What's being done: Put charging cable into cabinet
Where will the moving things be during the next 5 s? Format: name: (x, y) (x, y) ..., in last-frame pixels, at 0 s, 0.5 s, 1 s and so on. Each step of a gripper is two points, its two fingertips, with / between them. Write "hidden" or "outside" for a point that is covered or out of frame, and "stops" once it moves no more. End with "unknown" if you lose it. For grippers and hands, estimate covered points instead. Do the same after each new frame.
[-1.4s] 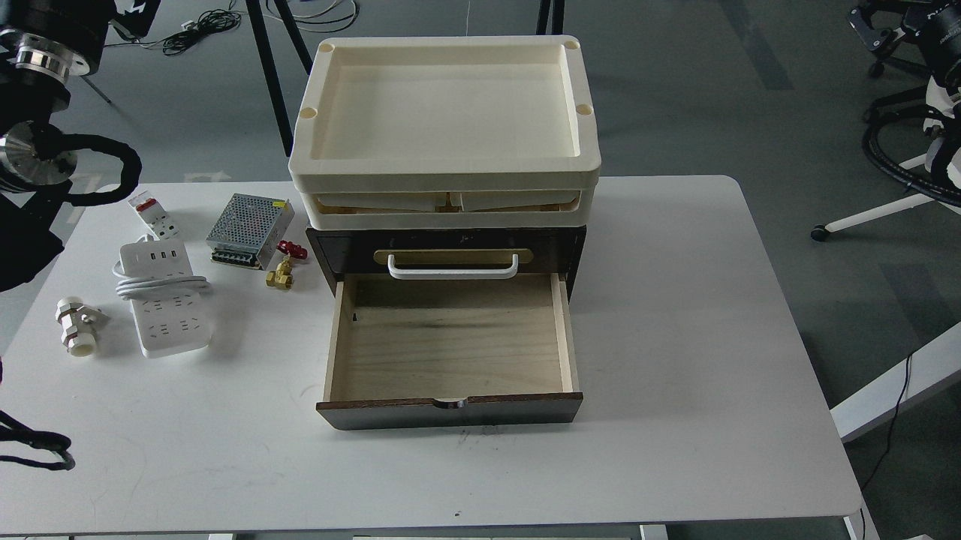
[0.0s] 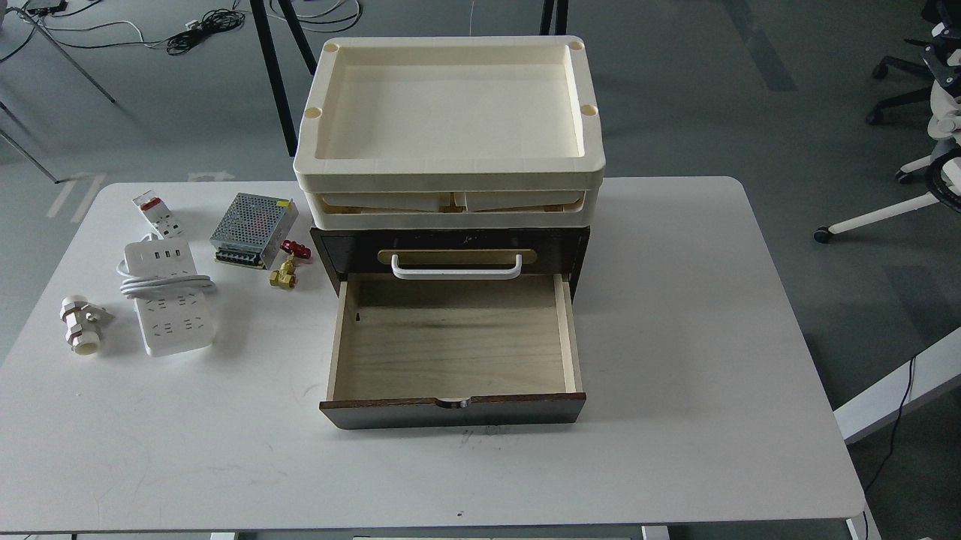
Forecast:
white power strip with coiled cable: (167, 297) (167, 297) (167, 297) (167, 297) (167, 297) (167, 297) (168, 296) (173, 294) (165, 273) (150, 250) (199, 256)
robot's left gripper: outside (126, 177)/(70, 171) (182, 255)/(132, 219) (193, 270)/(151, 234) (185, 294)/(150, 264) (180, 286)/(151, 261) (178, 284)/(155, 263) (172, 276)/(169, 273) (176, 263)/(176, 263) (81, 198)/(81, 198) outside
robot's right gripper: outside/(941, 2) outside outside outside outside outside outside outside outside outside outside

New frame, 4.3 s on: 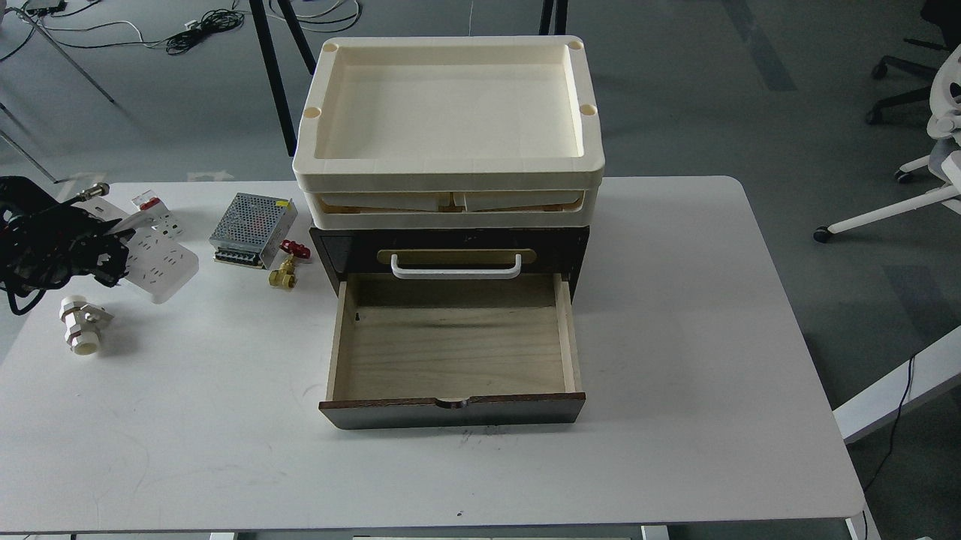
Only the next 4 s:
white power strip with coiled cable: (134, 247) (183, 254) (232, 261) (326, 297) (377, 306) (425, 316) (428, 330) (431, 344) (432, 351)
robot's left gripper: (119, 226)/(119, 226) outside (103, 191)/(103, 191) (323, 282)/(323, 282) (415, 277)/(415, 277) (397, 294)/(397, 294) (403, 295)/(385, 297) (347, 214)/(330, 236) outside/(74, 51)

